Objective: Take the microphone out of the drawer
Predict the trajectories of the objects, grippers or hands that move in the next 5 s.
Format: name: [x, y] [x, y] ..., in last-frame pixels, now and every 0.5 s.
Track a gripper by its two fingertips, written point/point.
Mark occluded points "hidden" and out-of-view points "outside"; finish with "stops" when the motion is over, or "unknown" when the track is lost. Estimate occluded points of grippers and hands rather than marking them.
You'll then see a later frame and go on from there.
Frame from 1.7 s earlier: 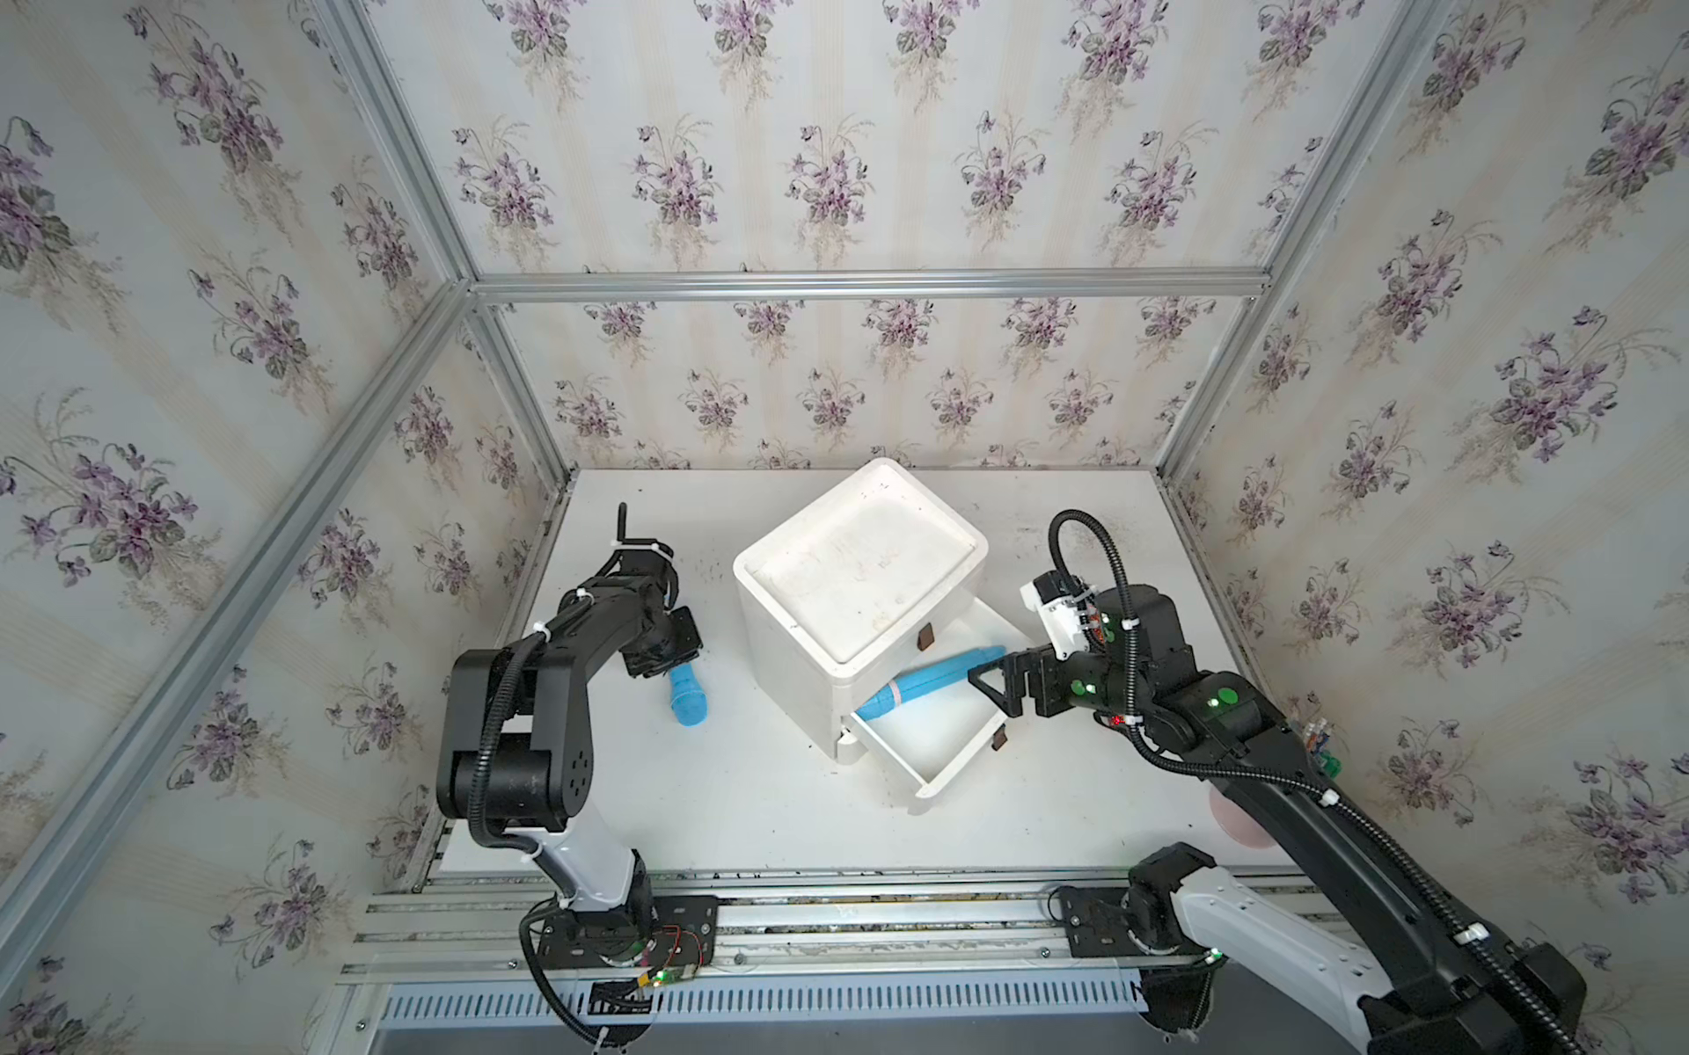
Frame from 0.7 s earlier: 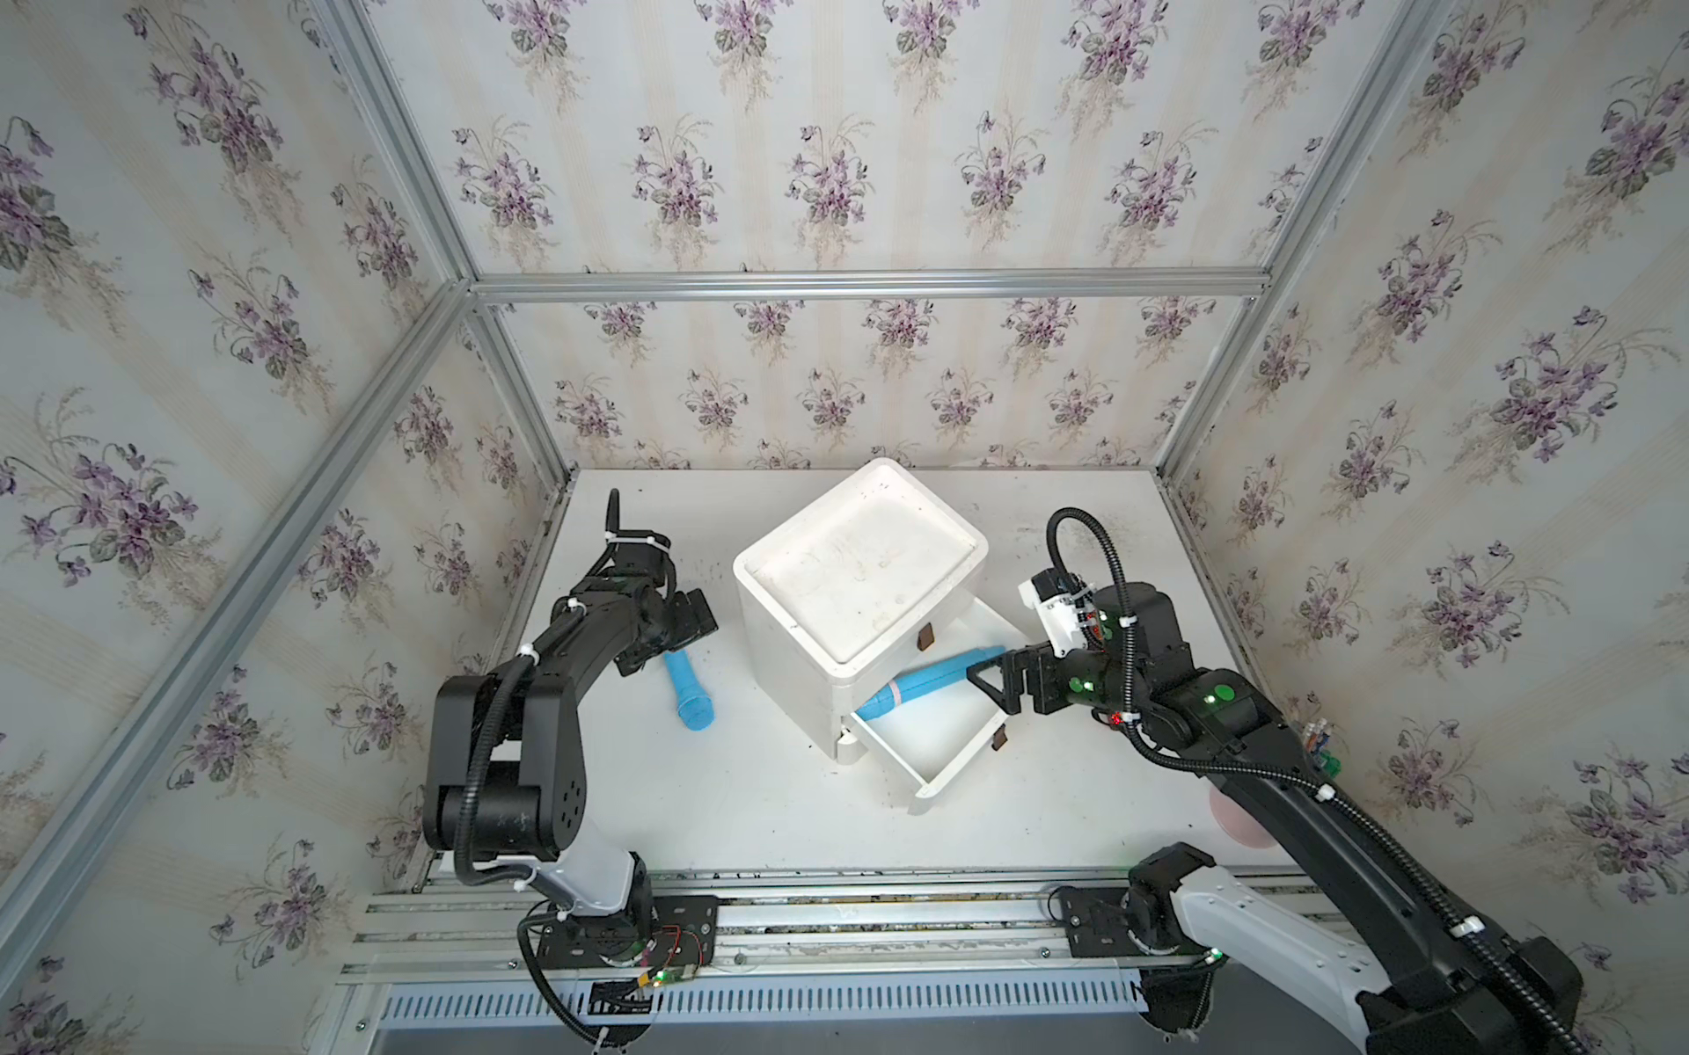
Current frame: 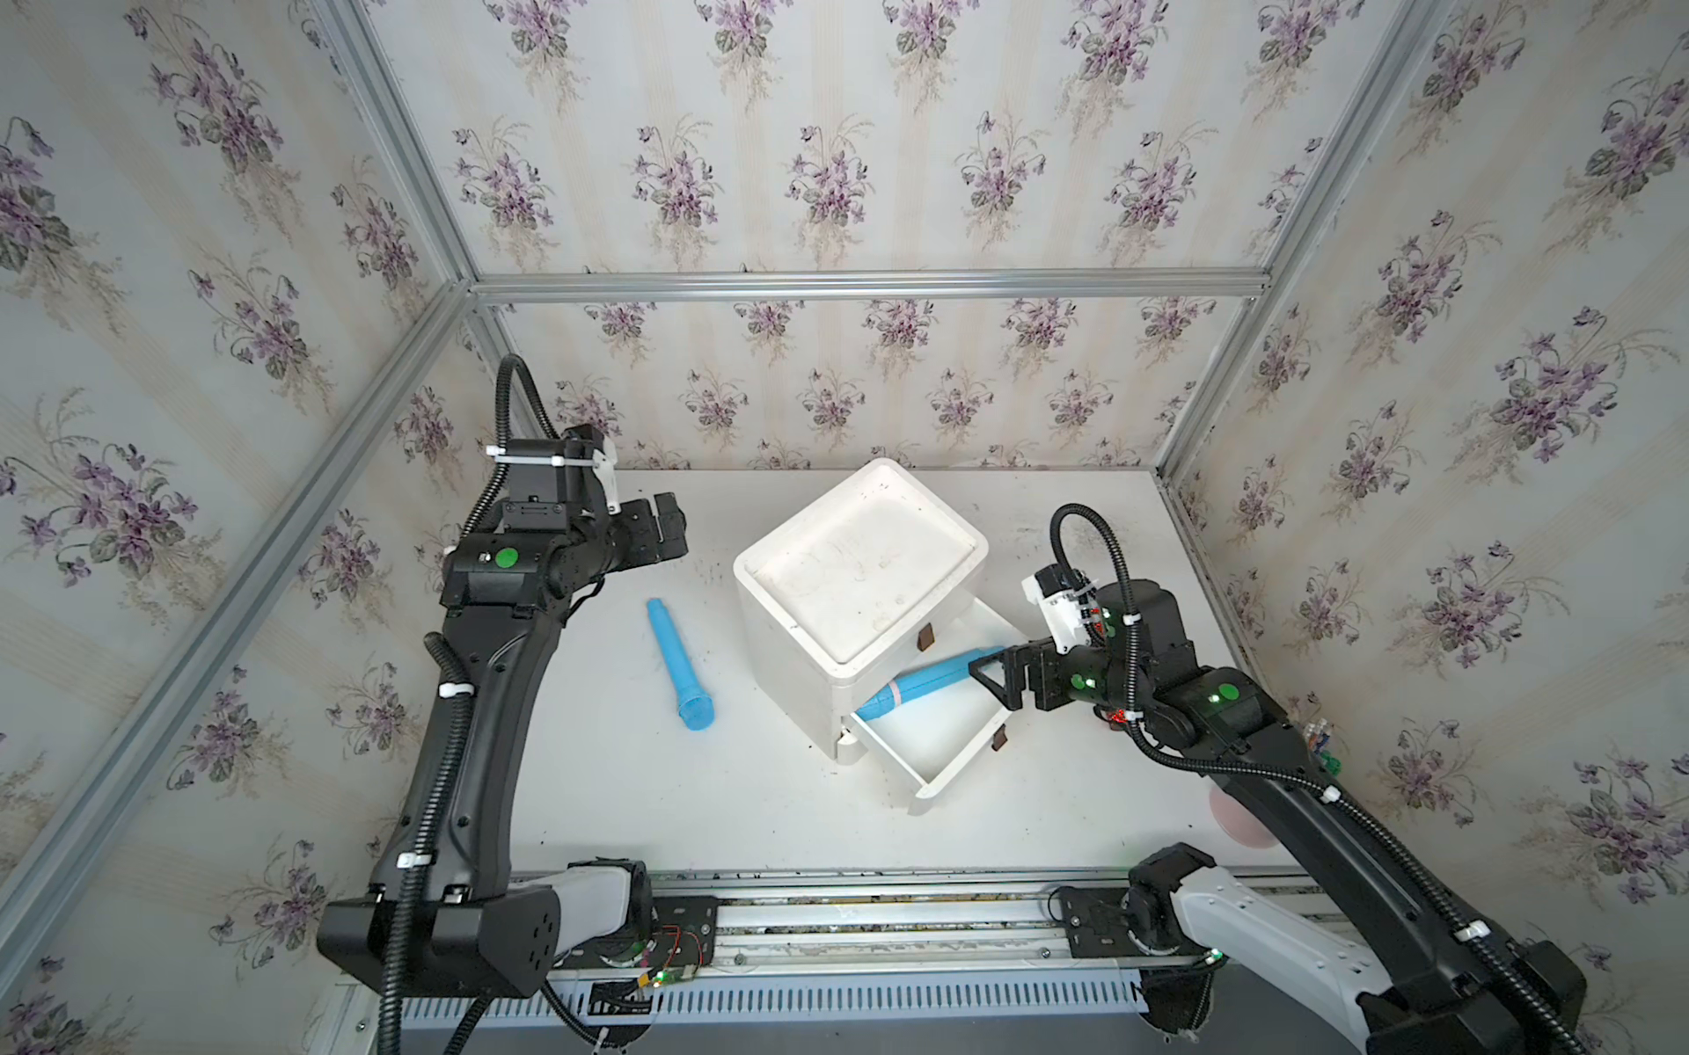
left gripper: [644, 535]/[684, 530] [755, 560]/[793, 540] [846, 606]/[882, 579] [924, 668]/[958, 639] [974, 697]/[1003, 670] [978, 689]/[999, 662] [976, 694]/[989, 663] [974, 695]/[982, 665] [972, 696]/[974, 667] [973, 690]/[973, 661] [976, 680]/[976, 651]
right gripper: [968, 667]/[995, 688] [984, 675]/[1006, 694] [1006, 671]/[1028, 691] [1034, 661]/[1057, 681] [1054, 654]/[1076, 675] stops

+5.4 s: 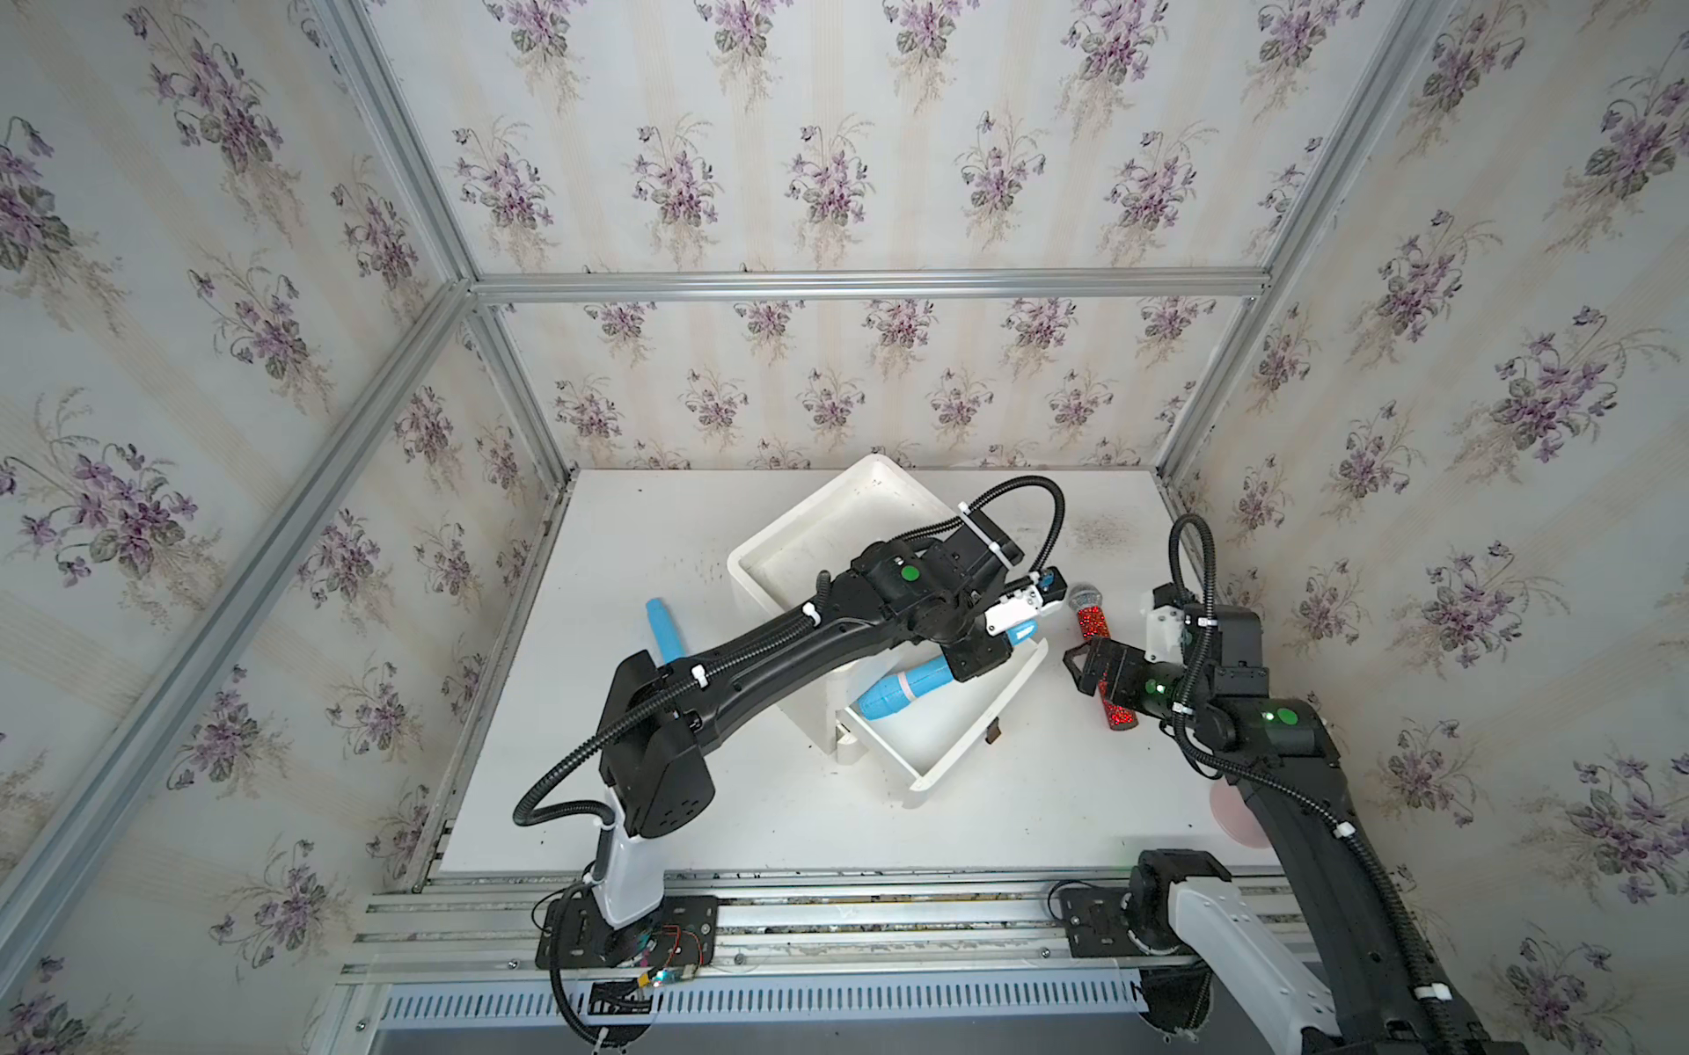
blue microphone with pink band: [940, 670] [968, 651] [855, 601] [731, 575] [673, 613] [646, 644] [641, 673] [644, 680] stops
left gripper: [979, 673]/[979, 644] [984, 659]/[990, 628] [867, 580]/[892, 571] [726, 538]/[763, 535] [658, 563]/[692, 559] [625, 594]/[652, 586] [617, 628]/[644, 620] [623, 638]/[649, 630] [625, 644]/[654, 633] [615, 617]/[660, 607] [636, 541]/[668, 557]
right gripper: [1064, 654]/[1082, 675] [1064, 654]/[1082, 675] [1064, 654]/[1082, 675] [1064, 654]/[1082, 675] [1063, 654]/[1081, 676] [1059, 654]/[1077, 678] [1053, 657]/[1072, 678] [1050, 657]/[1069, 680] [1048, 659]/[1066, 680] [1045, 662]/[1066, 683] [1021, 683]/[1042, 702]

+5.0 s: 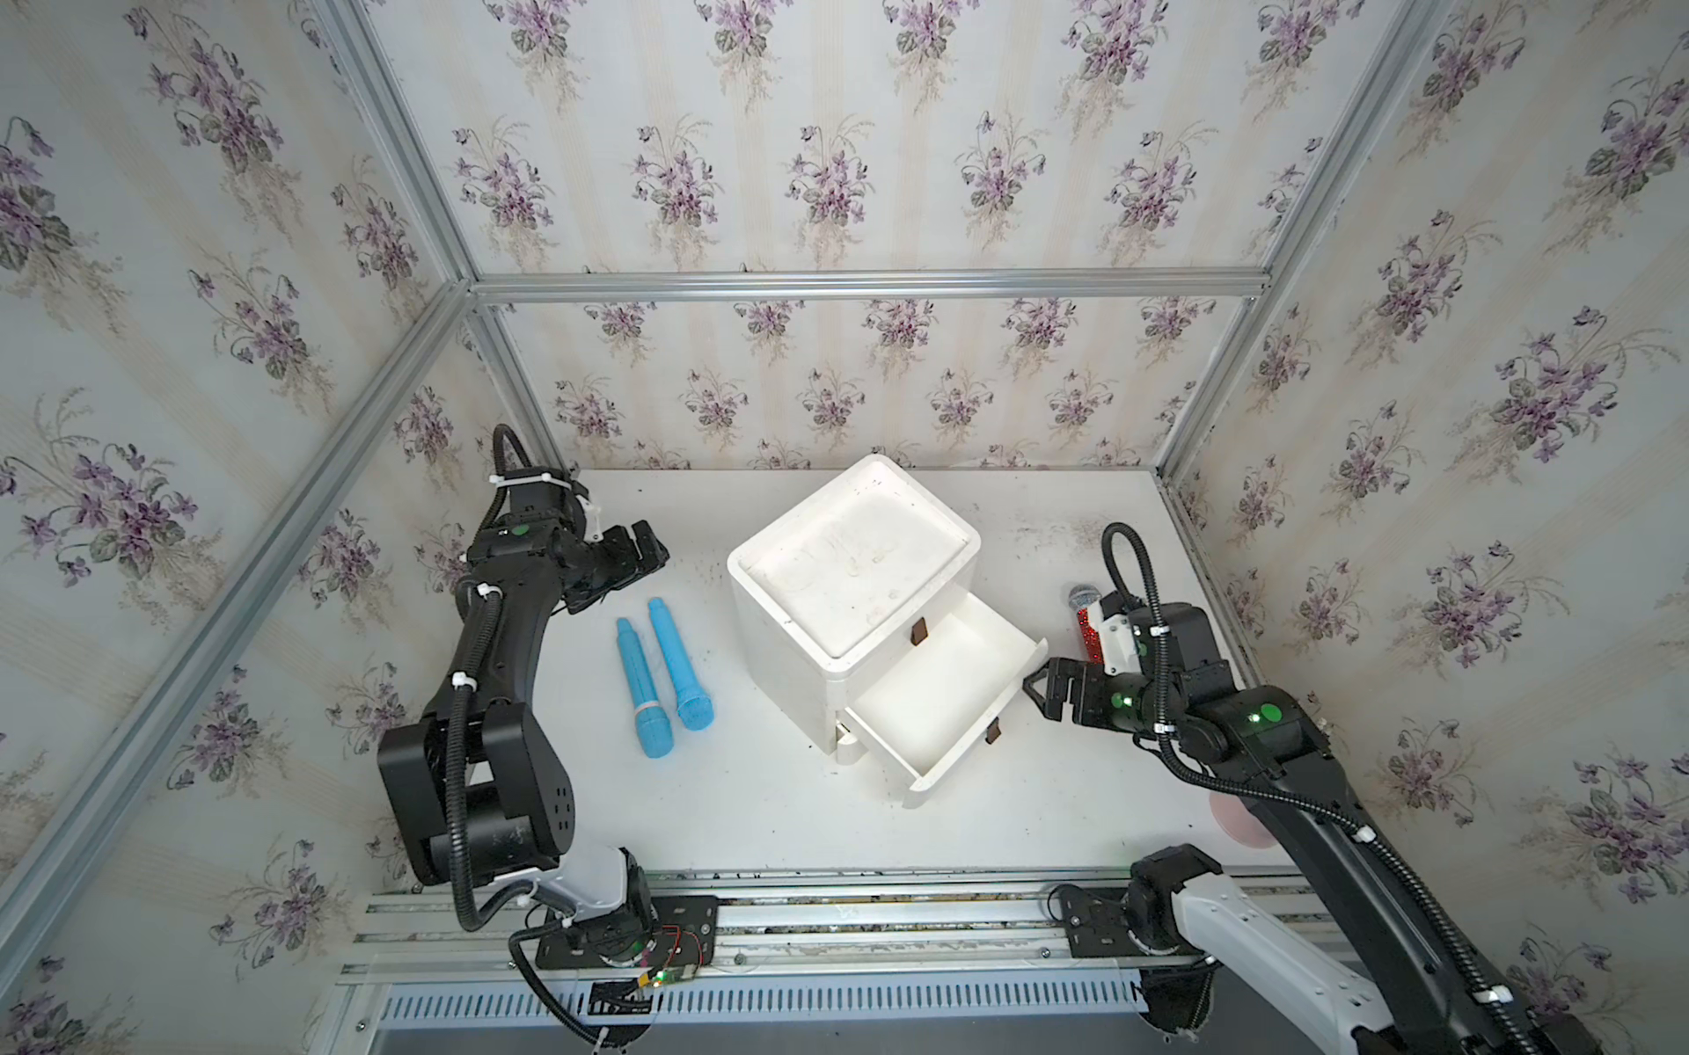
white drawer with brown handle: [940, 691] [940, 691] [940, 691] [925, 676] [899, 658] [877, 641] stops
left gripper: [636, 541]/[668, 557] [745, 486]/[762, 497] [819, 508]/[830, 521] [836, 529]/[847, 542] [842, 541]/[852, 554] stops
right gripper: [1021, 683]/[1042, 702] [1009, 723]/[1025, 739] [983, 739]/[999, 753] [964, 714]/[980, 732] [942, 688]/[958, 706] [924, 666]/[940, 686] [930, 683]/[943, 702] [936, 693]/[951, 713] stops

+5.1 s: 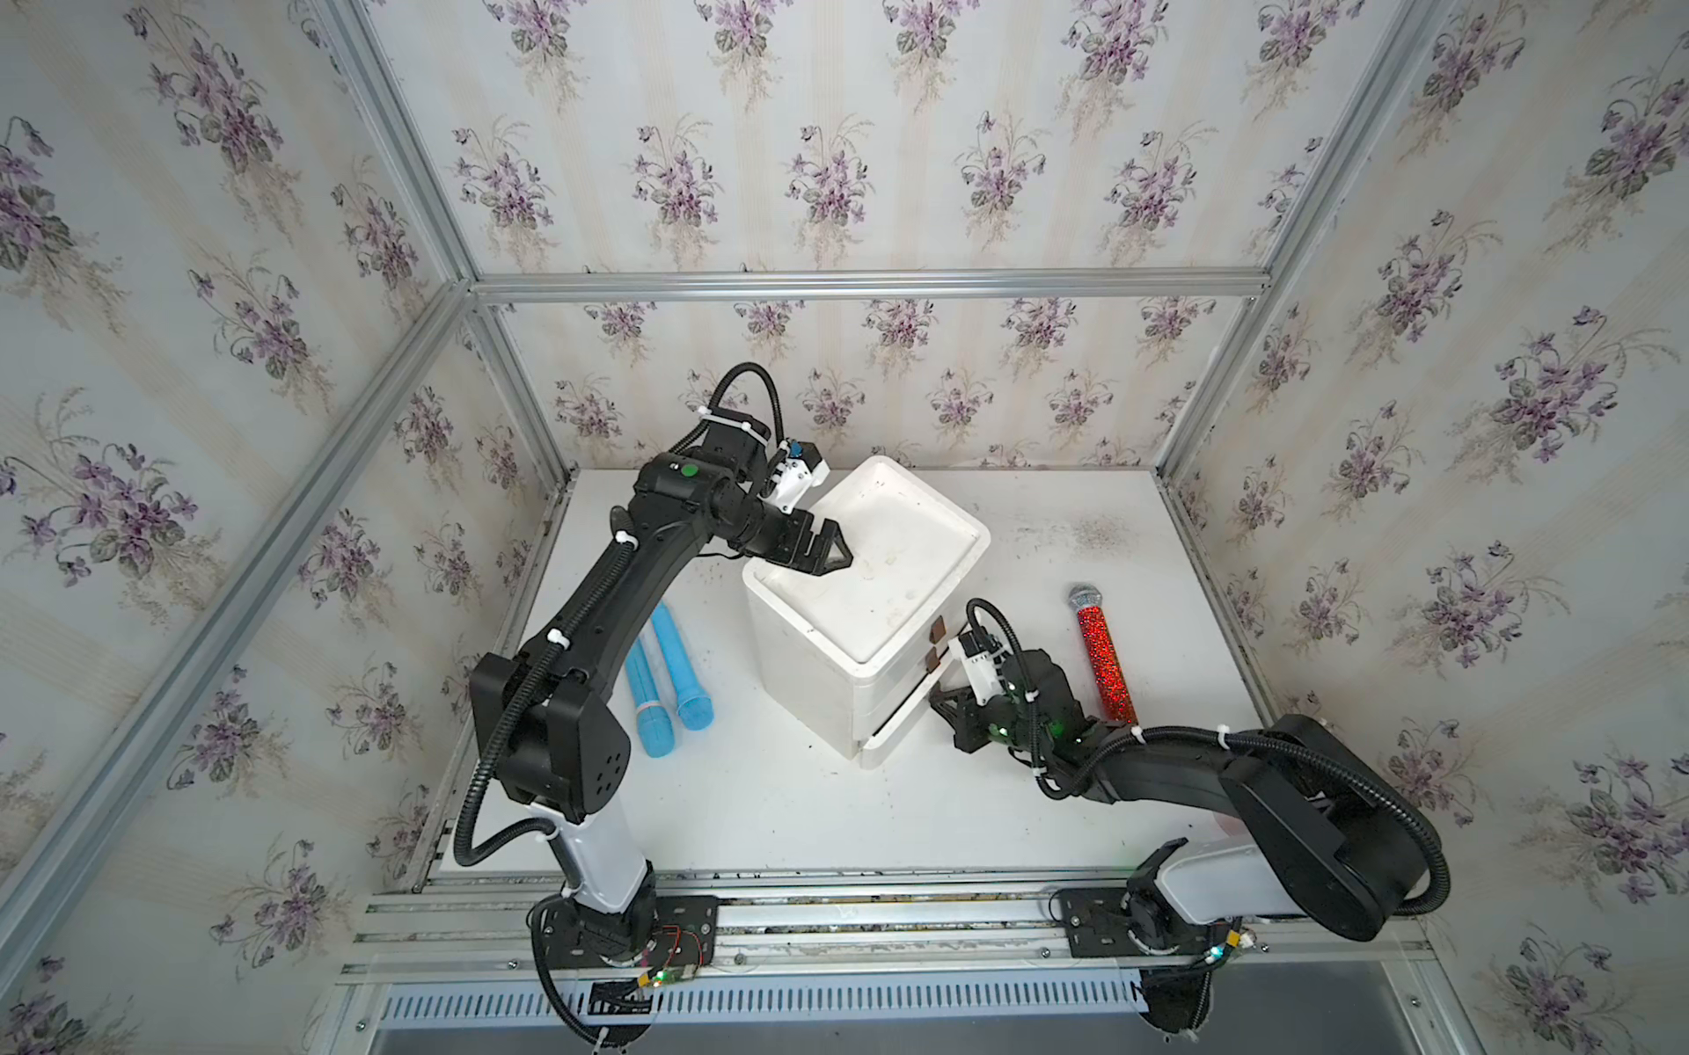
white drawer cabinet: [863, 607] [863, 607] [862, 605] [860, 603] [858, 602] [859, 600] [864, 597] [889, 602] [897, 604] [897, 604] [876, 595]
white drawer with brown handle: [884, 670] [884, 670] [882, 668] [879, 665] [877, 663] [904, 673] [937, 683] [972, 692] [973, 689] [971, 688] [952, 687]
black microphone with white band: hidden hidden hidden hidden hidden [932, 678] [952, 683] [988, 690] [984, 685] [980, 683] [958, 683]
black microphone: hidden hidden hidden hidden hidden [913, 662] [931, 668] [964, 677] [963, 672] [961, 670] [939, 666]
right gripper: [929, 696]/[945, 712] [931, 709]/[949, 725] [930, 704]/[945, 717] [927, 693]/[939, 704] [924, 683]/[933, 691] [955, 689]/[961, 697] [993, 705]/[999, 713] [1028, 722]/[1031, 732] [1022, 692]/[1025, 708] [972, 670]/[975, 693] [925, 673]/[932, 696]

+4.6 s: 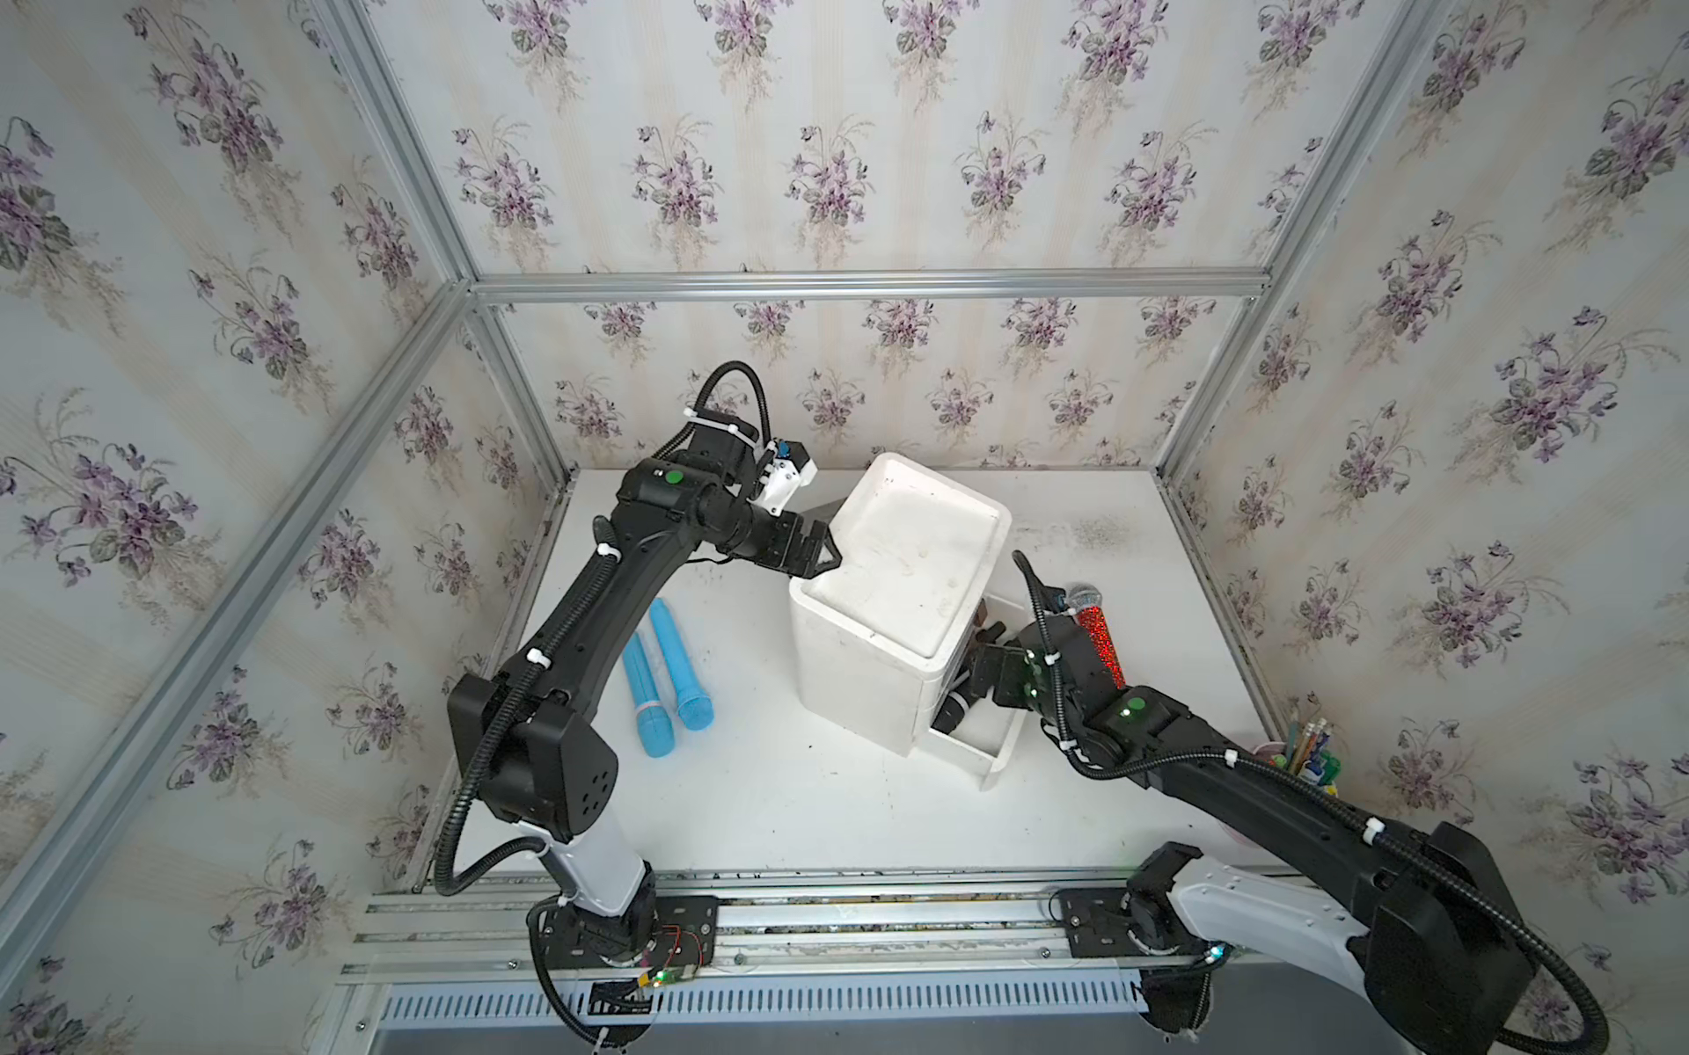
white drawer cabinet: [897, 604] [871, 593] [861, 587] stops
white drawer with brown handle: [905, 636] [879, 625] [869, 618] stops
black microphone with white band: [979, 683] [953, 683] stops
black microphone: [961, 670] [934, 666] stops
left gripper: [831, 549]/[842, 562] [816, 538]/[826, 551] [813, 535]/[823, 549] [809, 538]/[819, 551] [803, 523]/[820, 526] [880, 625]/[911, 606] [970, 697]/[995, 666] [983, 709]/[1002, 679] [975, 706]/[983, 673] [971, 701]/[968, 665] [971, 695]/[965, 665]
right gripper: [961, 667]/[963, 691] [917, 674]/[924, 698] [899, 682]/[909, 703] [920, 683]/[933, 708] [964, 654]/[973, 680] [1020, 631]/[1030, 658] [1039, 632]/[1055, 659] [1060, 629]/[1075, 658] stops

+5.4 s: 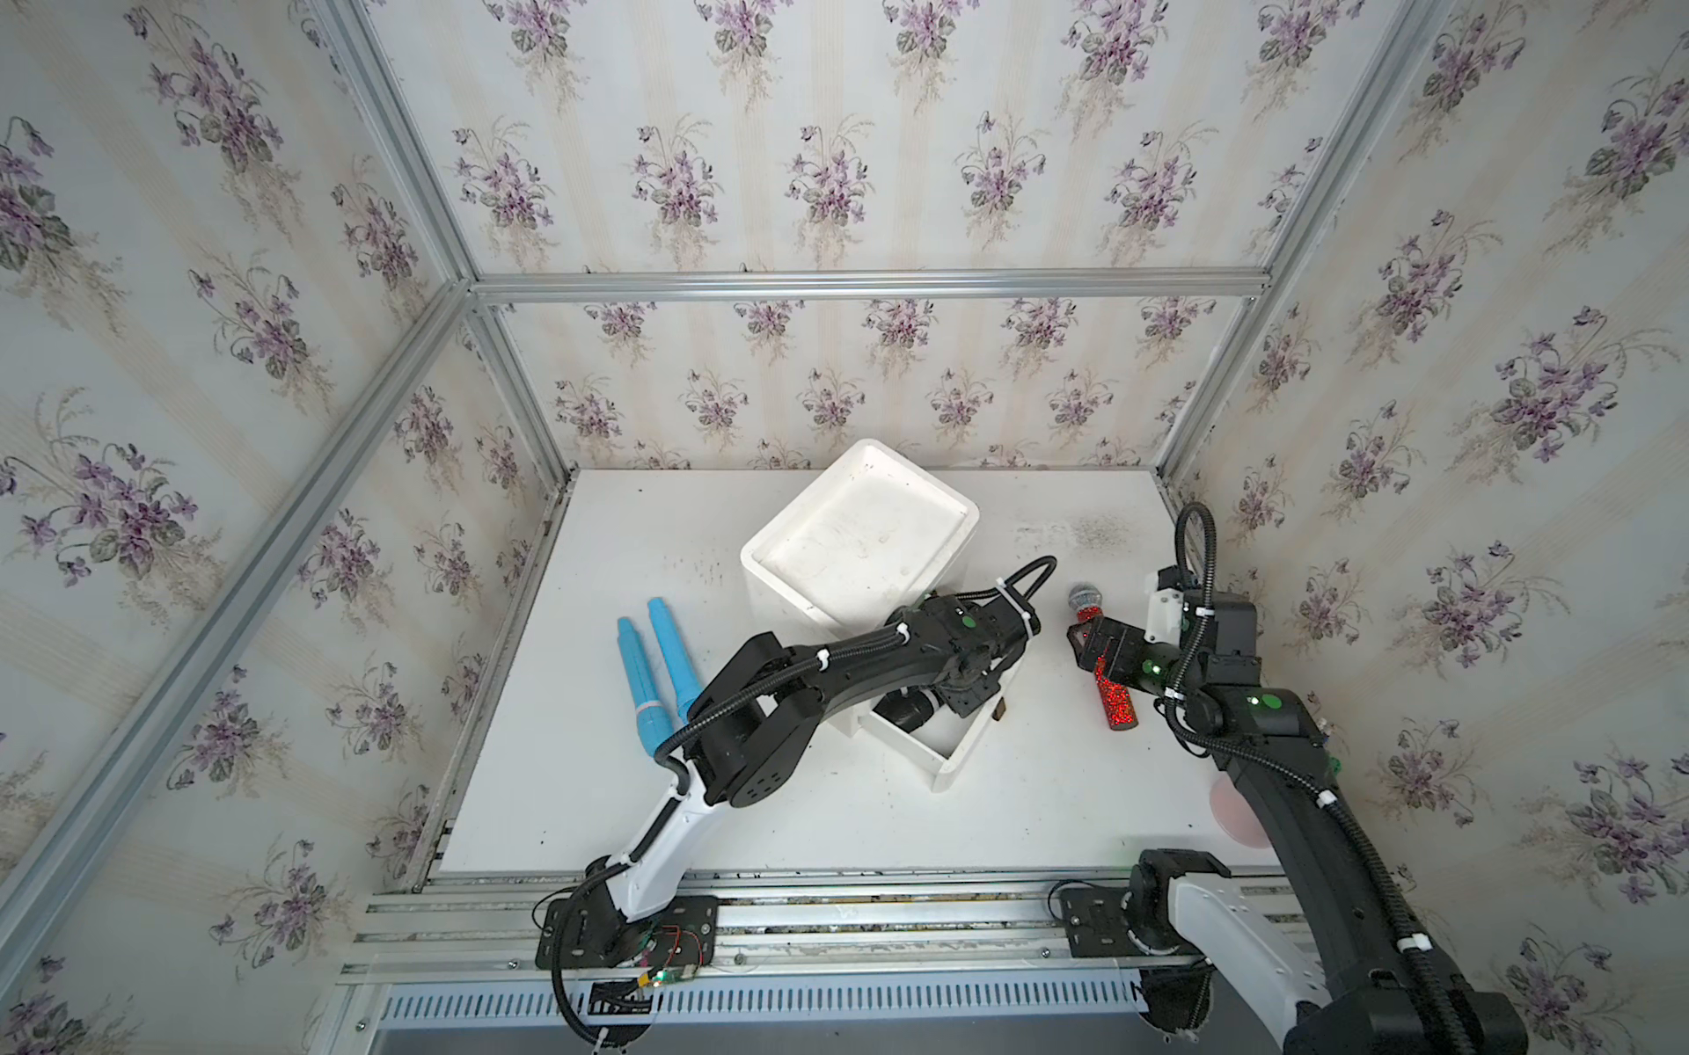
black microphone with white band: [953, 683] [966, 661] [966, 667] [924, 727] [881, 676] [728, 607] [689, 621] [709, 638] [721, 649] stops
left gripper: [971, 691]/[963, 665] [980, 671]/[972, 645] [982, 678]/[974, 649] [940, 737]/[932, 711] [893, 688]/[875, 666] [745, 616]/[715, 611] [706, 614]/[674, 618] [724, 627]/[693, 636] [734, 639]/[705, 649] [734, 606]/[698, 615] [731, 562]/[686, 570]

